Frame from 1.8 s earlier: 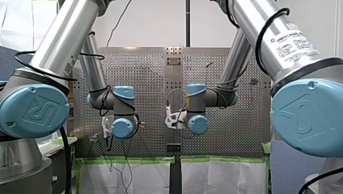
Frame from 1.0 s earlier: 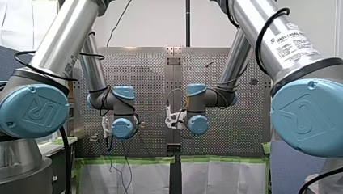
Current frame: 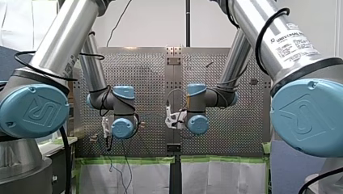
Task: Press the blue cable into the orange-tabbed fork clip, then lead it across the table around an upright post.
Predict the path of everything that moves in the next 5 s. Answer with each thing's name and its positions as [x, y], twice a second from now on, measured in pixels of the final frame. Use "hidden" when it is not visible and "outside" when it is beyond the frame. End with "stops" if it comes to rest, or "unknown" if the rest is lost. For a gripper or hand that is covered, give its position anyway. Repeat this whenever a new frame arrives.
robot's right gripper: [184, 114] [184, 114] [184, 114] [184, 114] [184, 114] [184, 114] [184, 114] [178, 122] [179, 138] [180, 120] [178, 110]

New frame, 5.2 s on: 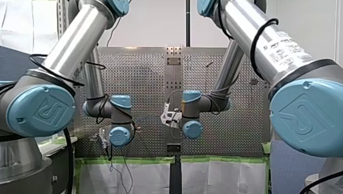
robot's left gripper: [131, 125] [124, 129] [120, 130] [126, 135] [127, 141] [125, 138] [123, 137] [122, 134] [122, 131] [124, 131] [125, 130]
robot's right gripper: [177, 114] [176, 126] [176, 134] [176, 133] [179, 138] [176, 142] [174, 140] [173, 140] [174, 140] [176, 139] [177, 138]

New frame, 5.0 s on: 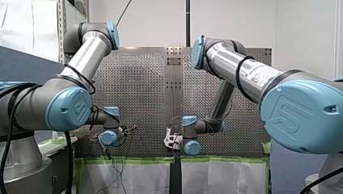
blue cable: [120, 159] [121, 158] [122, 158] [123, 158] [123, 158] [123, 158] [124, 158] [125, 158] stops
robot's left gripper: [125, 130] [124, 128] [122, 127] [119, 125] [119, 129] [118, 135] [119, 143] [122, 137] [123, 133] [124, 132] [126, 132]
robot's right gripper: [177, 138] [181, 135] stops

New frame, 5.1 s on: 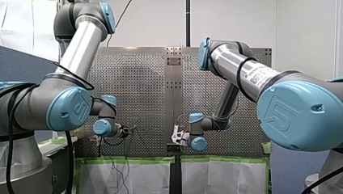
robot's left gripper: [126, 132] [128, 132] [133, 131] [139, 132] [140, 134] [142, 132] [143, 129] [142, 133] [143, 132] [144, 129] [143, 129]

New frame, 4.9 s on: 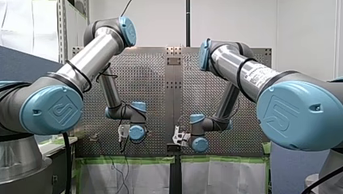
blue cable: [126, 156] [128, 155] [129, 154] [129, 151] [130, 147] [130, 142] [131, 138] [133, 132] [135, 127] [136, 125] [137, 123]
robot's left gripper: [143, 129] [144, 125] [145, 125] [150, 119] [153, 109] [154, 96] [154, 89] [159, 81] [161, 76] [165, 70] [167, 66]
robot's right gripper: [185, 136] [185, 136] [185, 136] [185, 125] [184, 108] [183, 91] [185, 86] [188, 75] [191, 64] [193, 59] [196, 54]

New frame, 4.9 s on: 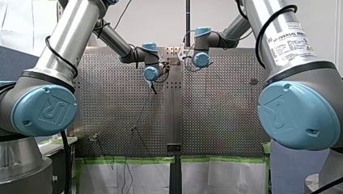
blue cable: [137, 123] [138, 122] [139, 123] [140, 123] [142, 122] [143, 119] [144, 117] [145, 115] stops
robot's left gripper: [167, 66] [169, 63] [170, 60] [171, 57] [173, 54] [175, 52] [179, 52] [182, 54] [183, 62] [183, 64] [183, 69]
robot's right gripper: [195, 55] [201, 52] [206, 48] [210, 48] [213, 47] [218, 48] [223, 48] [231, 51] [234, 61] [234, 75] [233, 82]

